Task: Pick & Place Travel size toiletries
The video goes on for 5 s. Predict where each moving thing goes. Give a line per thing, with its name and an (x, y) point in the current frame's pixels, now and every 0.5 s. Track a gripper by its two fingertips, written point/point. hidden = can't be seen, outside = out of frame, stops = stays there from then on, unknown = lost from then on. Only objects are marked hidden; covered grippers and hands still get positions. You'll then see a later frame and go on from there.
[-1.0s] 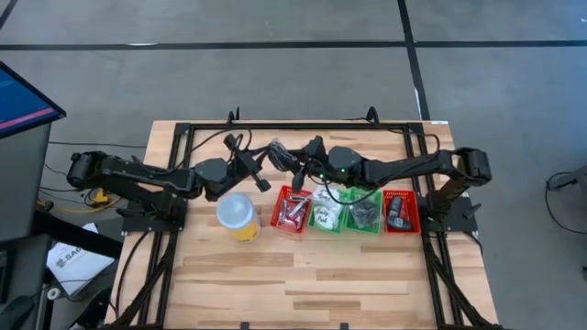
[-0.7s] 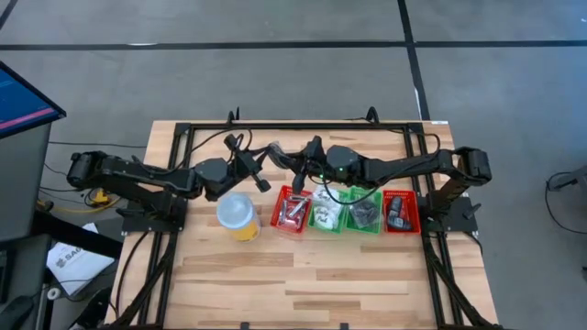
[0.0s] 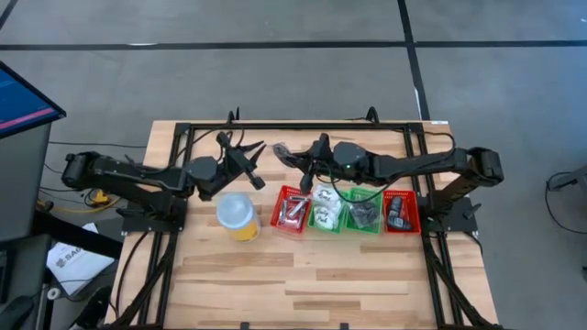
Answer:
dark item in clear plastic bag: (284, 155) (317, 164) (353, 192) (367, 206) (362, 209) hidden hidden hidden hidden (365, 210) (365, 210)
robot's left gripper: (265, 142)/(266, 144) (264, 158)/(268, 163) (265, 170)/(268, 175) (265, 174)/(268, 180) (266, 174)/(268, 180) (266, 174)/(268, 180) (266, 174)/(268, 180) (266, 174)/(268, 180) (266, 174)/(268, 180) (248, 178)/(250, 184) (223, 181)/(223, 187)
robot's right gripper: (286, 157)/(287, 156) (317, 163)/(317, 162) (358, 188)/(359, 187) (371, 201)/(372, 201) (375, 206)/(376, 205) (367, 212)/(368, 211) (364, 211)/(368, 208) (361, 212)/(369, 205) (354, 193)/(363, 183) (367, 181)/(374, 174) (387, 189)/(389, 184)

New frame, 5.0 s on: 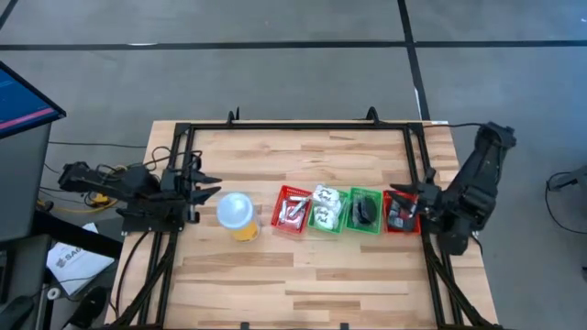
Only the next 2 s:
robot's left gripper: (224, 182)/(224, 187) (214, 186)/(213, 191) (222, 203)/(220, 209) (224, 216)/(221, 221) (220, 222)/(217, 227)
robot's right gripper: (386, 188)/(388, 184) (392, 199)/(393, 194) (391, 201)/(391, 197) (385, 208)/(386, 204) (385, 208)/(386, 204)

